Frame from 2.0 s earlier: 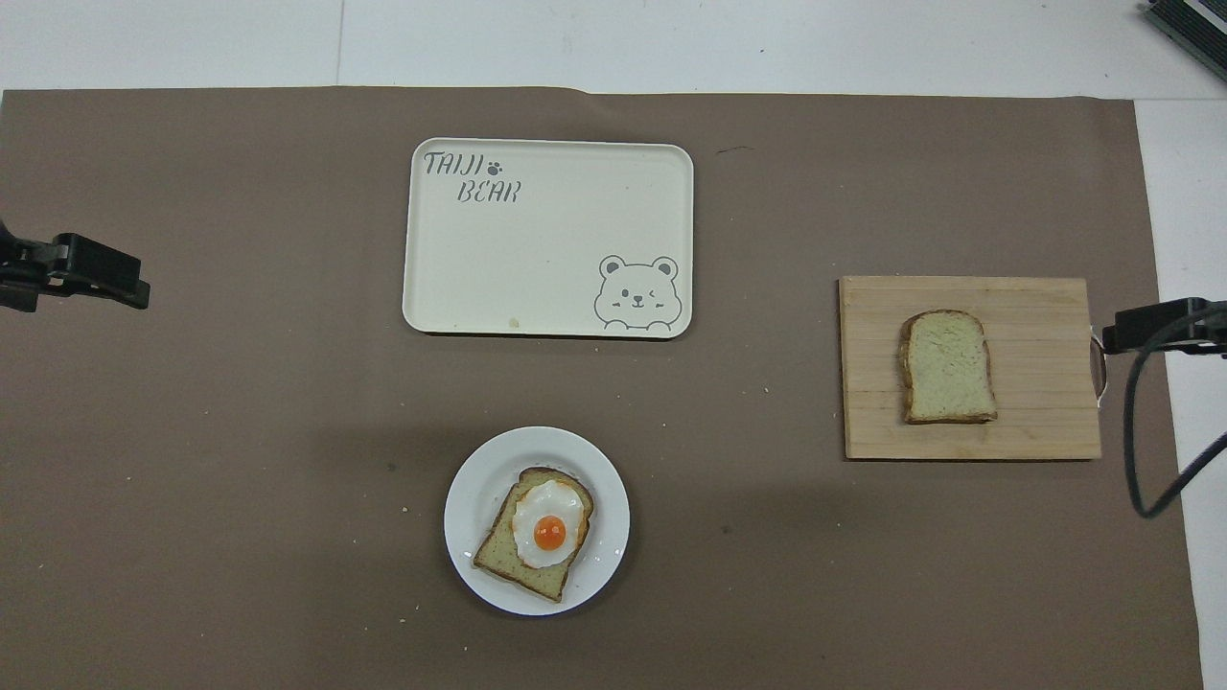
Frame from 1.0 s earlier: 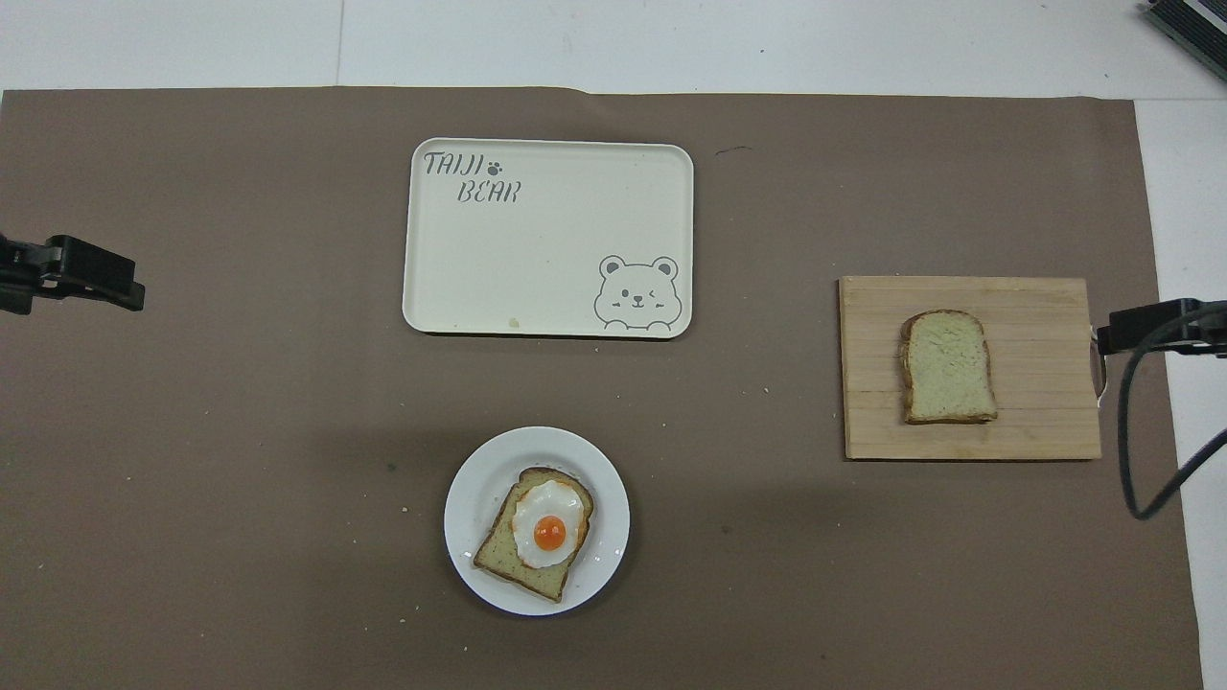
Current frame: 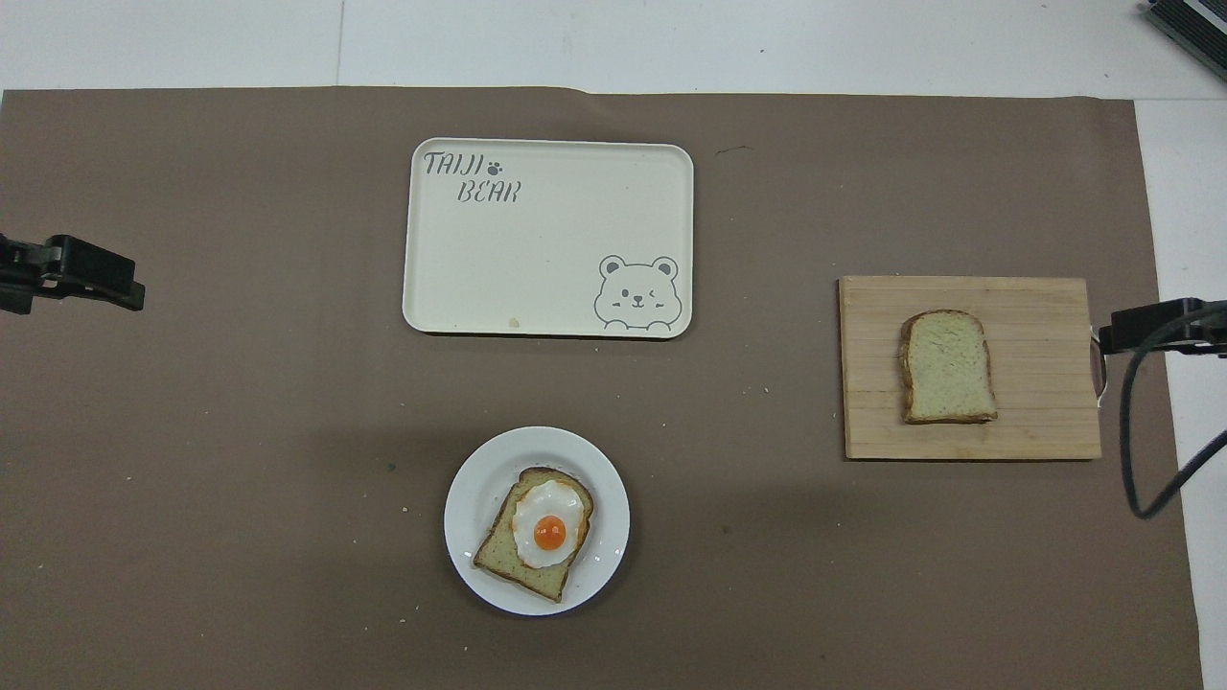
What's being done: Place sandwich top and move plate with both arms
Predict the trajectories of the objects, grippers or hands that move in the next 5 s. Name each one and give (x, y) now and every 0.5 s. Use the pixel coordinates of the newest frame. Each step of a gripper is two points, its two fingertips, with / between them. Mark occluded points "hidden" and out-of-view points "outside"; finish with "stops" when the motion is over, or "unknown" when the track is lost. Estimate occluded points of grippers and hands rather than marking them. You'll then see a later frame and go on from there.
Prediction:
robot's right gripper: (1221, 344)/(1110, 340) (1221, 344)/(1110, 340) (1221, 344)/(1110, 340) (1221, 344)/(1110, 340) (1221, 344)/(1110, 340) (1222, 345)/(1111, 341) (1184, 335)/(1083, 329) (1106, 325)/(1029, 329) (1050, 329)/(986, 337) (1020, 347)/(965, 355) (1008, 359)/(958, 366)

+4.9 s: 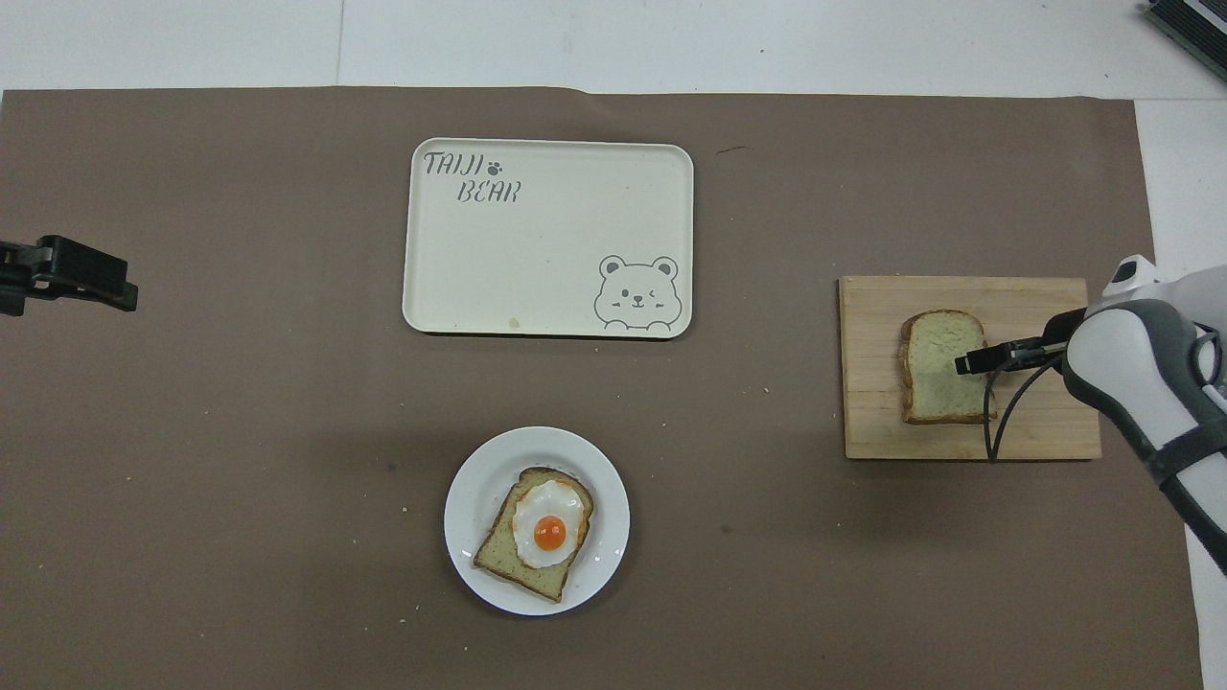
plain bread slice: (947, 368) (947, 368) (948, 367) (949, 362) (955, 355) (926, 353) (839, 363) (737, 395) (658, 425) (592, 464) (541, 496)
robot's right gripper: (1010, 358)/(959, 365) (983, 363)/(965, 366) (980, 364)/(972, 365) (979, 363)/(975, 363) (991, 346)/(987, 346) (977, 350)/(973, 351) (876, 358)/(871, 358) (773, 387)/(768, 388) (689, 414)/(684, 415) (606, 461)/(600, 461) (573, 496)/(568, 497)

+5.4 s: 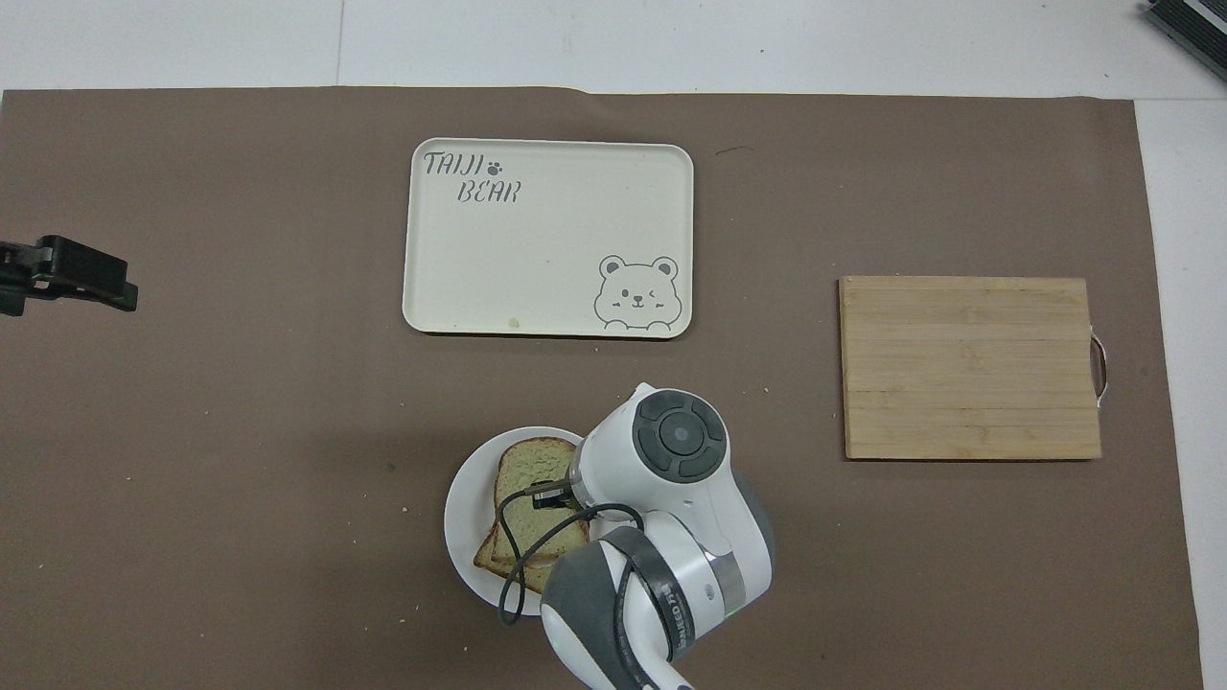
robot's left gripper: (123, 298)/(17, 303) (123, 298)/(17, 303) (123, 298)/(17, 303) (123, 298)/(17, 303) (123, 298)/(17, 303) (127, 298)/(21, 303) (171, 314)/(79, 320) (282, 347)/(221, 350) (363, 392)/(319, 386) (434, 432)/(393, 426) (455, 472)/(427, 468)
robot's right gripper: (577, 496)/(572, 497) (593, 488)/(557, 493) (680, 414)/(608, 420) (797, 358)/(718, 361) (923, 336)/(833, 338) (1058, 336)/(960, 329) (1174, 332)/(1068, 313) (1212, 326)/(1098, 313) outside/(1118, 330) stops

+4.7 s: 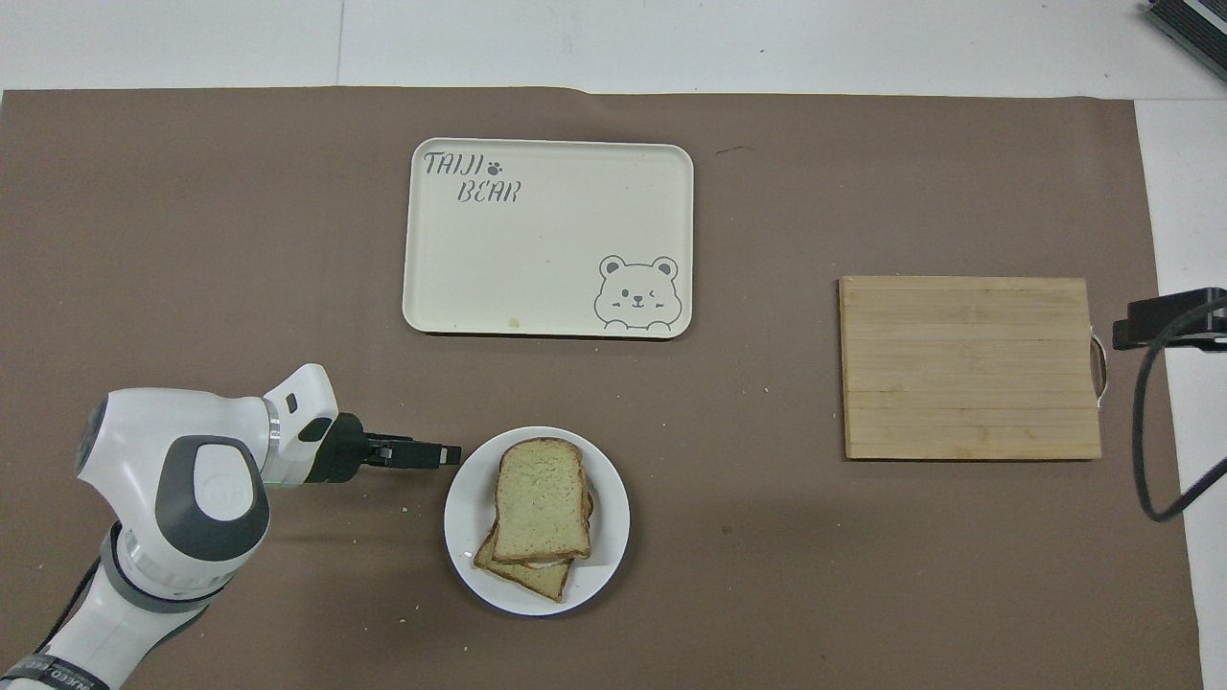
plain bread slice: (543, 500) (543, 500) (559, 503) (547, 474) (537, 404) (536, 305) (536, 239) (538, 221) stops
round white plate: (537, 519) (537, 520) (552, 522) (538, 495) (528, 426) (528, 328) (530, 261) (534, 242) stops
bread slice with egg topping: (537, 533) (537, 533) (551, 535) (537, 508) (527, 440) (529, 340) (532, 273) (535, 255) stops
fried egg: (548, 523) (549, 523) (563, 526) (549, 497) (541, 427) (542, 327) (543, 261) (544, 242) stops
robot's left gripper: (456, 450)/(415, 445) (467, 495)/(442, 490) (479, 513)/(476, 512) (474, 504)/(472, 504) (444, 430)/(443, 430) (448, 320)/(447, 321) (452, 258)/(451, 259) (461, 233)/(450, 245) (405, 193)/(367, 227) (300, 223)/(227, 238) (173, 288)/(71, 294)

